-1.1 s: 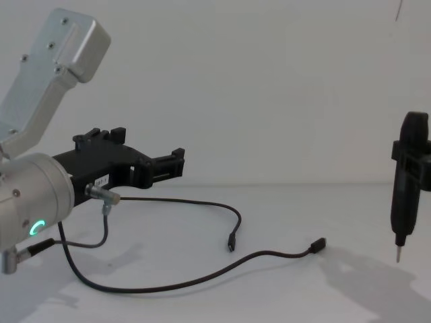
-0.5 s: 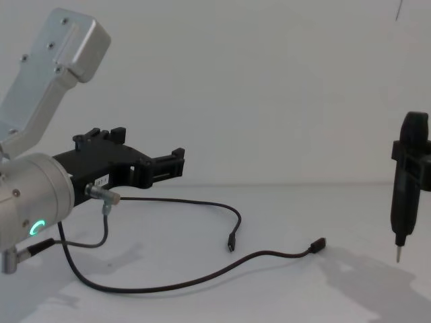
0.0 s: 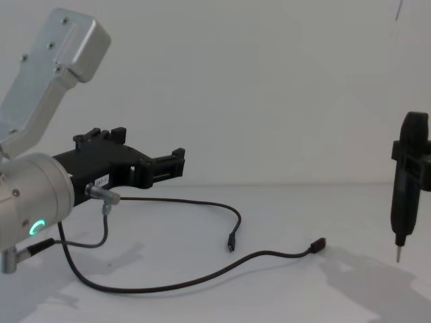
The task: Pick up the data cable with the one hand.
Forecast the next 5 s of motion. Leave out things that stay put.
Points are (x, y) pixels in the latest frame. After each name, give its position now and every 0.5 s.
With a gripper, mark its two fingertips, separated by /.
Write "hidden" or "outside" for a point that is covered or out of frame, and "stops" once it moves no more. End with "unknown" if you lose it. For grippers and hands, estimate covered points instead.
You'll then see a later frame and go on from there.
black data cable: (175, 250) (175, 250) (175, 250) (175, 250) (175, 250) (175, 250) (175, 250) (174, 249) (173, 248) (180, 241) (187, 233)
black voltage tester pen: (408, 178) (408, 178) (408, 178) (408, 178) (408, 178) (408, 178) (408, 178) (409, 178) (409, 178) (416, 150) (423, 123)
robot's left gripper: (124, 128)/(180, 151) (144, 134)/(196, 160) (178, 147)/(223, 177) (218, 179)/(258, 207) (239, 208)/(280, 232) (244, 236)/(286, 260) (249, 248)/(282, 268) (257, 257)/(270, 264) (262, 256)/(264, 258) (274, 230)/(276, 232) (284, 212)/(287, 215)
robot's right gripper: (395, 150)/(413, 148) (395, 150)/(413, 148) (395, 150)/(413, 148) (395, 150)/(413, 148) (395, 150)/(413, 148) (395, 150)/(413, 148) (395, 150)/(413, 148) (395, 150)/(413, 148) (396, 149)/(413, 147) (407, 92)/(424, 91) (417, 60)/outside

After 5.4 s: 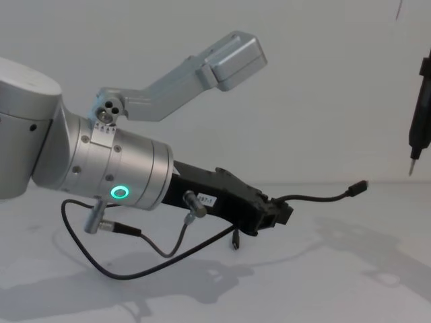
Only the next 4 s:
black voltage tester pen: (428, 102) (417, 104) (406, 106) (398, 108) (396, 108) (395, 108) (393, 107) (390, 107) (388, 107)
robot's right gripper: (422, 69)/outside (413, 75)/(427, 77) (397, 78)/(410, 80) (390, 80)/(404, 82) (389, 80)/(402, 82) (387, 81)/(400, 81) (384, 80)/(397, 80) (380, 80)/(393, 79) (378, 80)/(391, 80)

